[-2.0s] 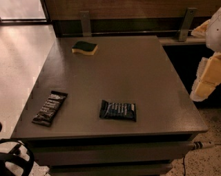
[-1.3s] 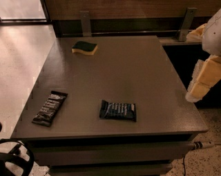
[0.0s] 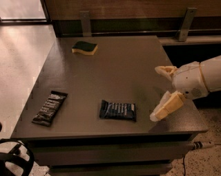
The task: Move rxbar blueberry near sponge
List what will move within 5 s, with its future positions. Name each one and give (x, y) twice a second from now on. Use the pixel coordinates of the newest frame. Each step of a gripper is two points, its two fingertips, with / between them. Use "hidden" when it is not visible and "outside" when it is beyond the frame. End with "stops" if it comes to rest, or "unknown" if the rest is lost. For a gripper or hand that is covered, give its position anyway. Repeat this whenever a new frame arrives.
robot gripper: (156, 69)/(152, 119) (148, 73)/(145, 122) (144, 74)/(140, 122) (139, 78)/(135, 125) (135, 81)/(131, 130) (132, 85)/(128, 132) (130, 88)/(125, 128) (125, 97)/(123, 122) (123, 100)/(122, 119) (123, 99)/(121, 116) (123, 98)/(121, 113)

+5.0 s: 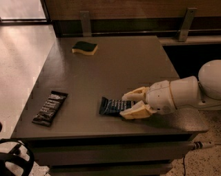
blue snack bar: (118, 108) (124, 93) (130, 72) (129, 52) (125, 37) (122, 36) (119, 35) (117, 34) (115, 35) (112, 37) (109, 42)
robot gripper: (123, 98)/(121, 113) (129, 83)/(127, 98) (136, 63)/(134, 77) (137, 43)/(132, 55) (133, 30)/(126, 40) (130, 29)/(123, 39) (127, 28)/(120, 38) (124, 27)/(117, 36) (121, 29)/(115, 37) (118, 31)/(112, 39) (115, 36)/(109, 43)

